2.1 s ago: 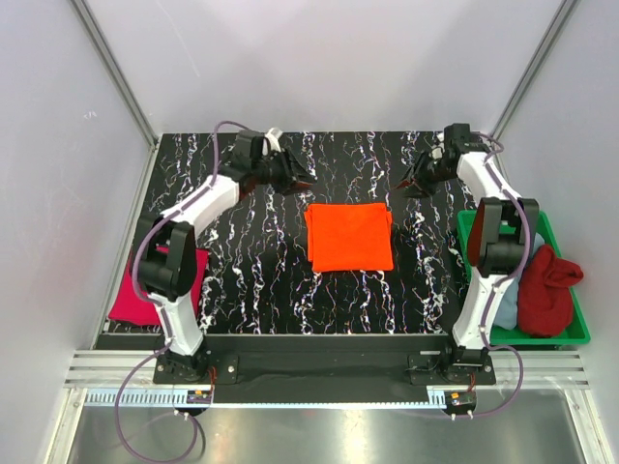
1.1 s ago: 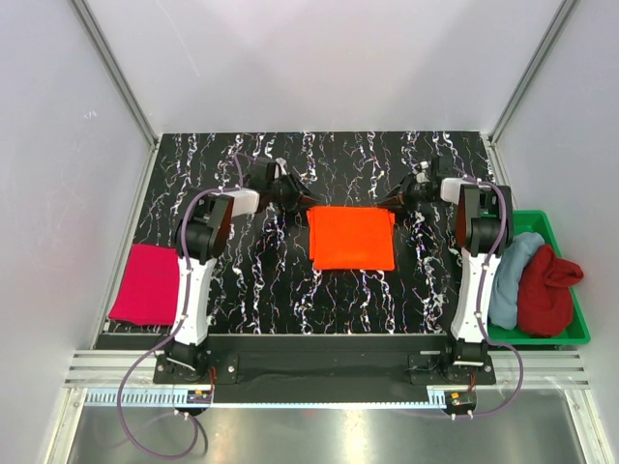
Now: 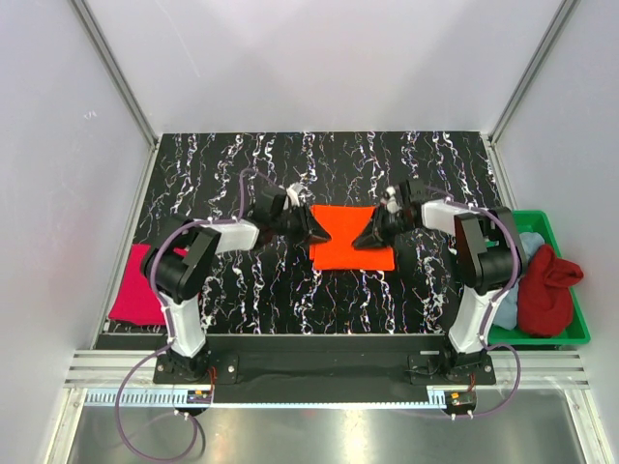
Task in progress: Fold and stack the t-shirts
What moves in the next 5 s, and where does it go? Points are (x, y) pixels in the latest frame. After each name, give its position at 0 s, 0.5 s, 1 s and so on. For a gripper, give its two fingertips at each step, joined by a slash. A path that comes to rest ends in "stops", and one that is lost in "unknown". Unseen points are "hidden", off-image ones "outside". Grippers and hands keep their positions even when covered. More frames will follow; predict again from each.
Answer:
robot's left gripper: (326, 239)/(330, 237) (317, 248)/(322, 245) (337, 264)/(341, 262) (325, 234)/(331, 233) (319, 228)/(324, 225) (290, 234)/(300, 229) (258, 265)/(272, 250) (254, 264)/(266, 246) (251, 279)/(266, 262) (250, 281)/(265, 263) (254, 282)/(271, 261)
robot's right gripper: (353, 245)/(355, 248) (367, 248)/(371, 252) (371, 254)/(375, 261) (389, 232)/(395, 241) (383, 214)/(389, 225) (384, 210)/(397, 221) (317, 286)/(345, 270) (336, 295)/(348, 270) (330, 289)/(332, 267) (326, 283)/(324, 267) (325, 268)/(325, 268)

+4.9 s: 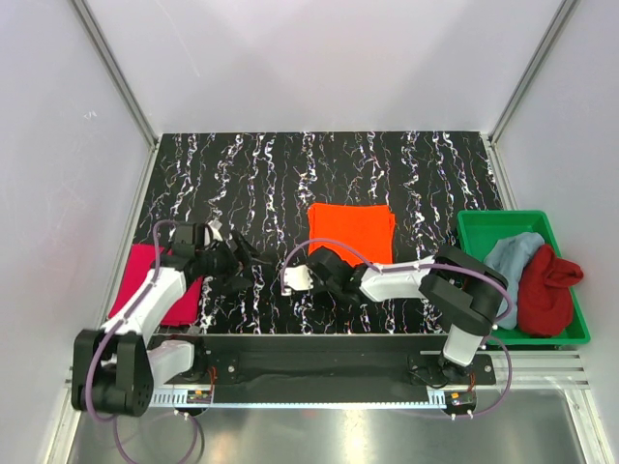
orange t-shirt: (351, 237) (352, 238) (351, 239) (350, 241) (346, 249) (298, 242) (243, 240) (200, 236) (180, 234) (171, 235) (165, 239)
robot's left gripper: (252, 283)/(270, 262) (284, 262)/(299, 242) (307, 259)/(323, 238) (318, 249)/(328, 227) (322, 237)/(322, 237) (276, 219)/(276, 219) (215, 215)/(215, 215) (176, 207)/(176, 207) (150, 206)/(150, 206) (137, 212)/(137, 212) (127, 216)/(128, 216)
robot's right gripper: (325, 268)/(325, 267) (333, 266)/(333, 266) (338, 259)/(338, 259) (339, 255)/(339, 254) (339, 264)/(348, 242) (348, 261)/(372, 232) (343, 270)/(367, 244) (341, 273)/(365, 246) (341, 275)/(365, 250) (340, 278)/(364, 253) (340, 280)/(364, 256)

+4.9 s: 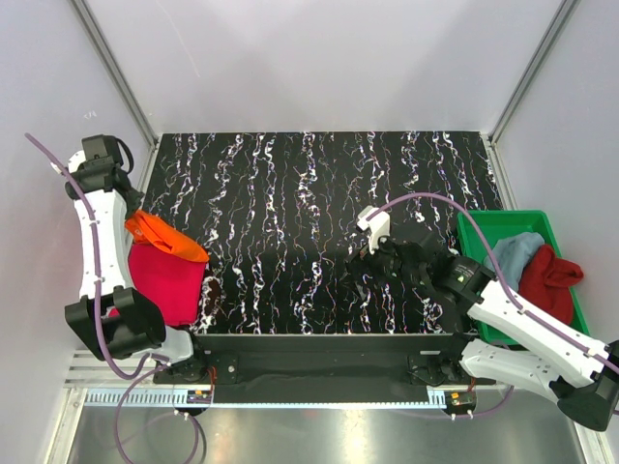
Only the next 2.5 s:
orange t-shirt: (165, 238) (163, 246) (164, 259) (164, 276) (155, 287) (147, 288)
robot's left gripper: (129, 216)/(129, 216) (122, 222)/(123, 222) (125, 254)/(125, 254) (119, 298)/(130, 275) (142, 278)/(159, 244) (259, 294)/(279, 277)
robot's right gripper: (340, 280)/(364, 256) (341, 281)/(364, 258) (340, 284)/(363, 260) (340, 286)/(363, 262) (337, 286)/(362, 267) (356, 293)/(381, 300)

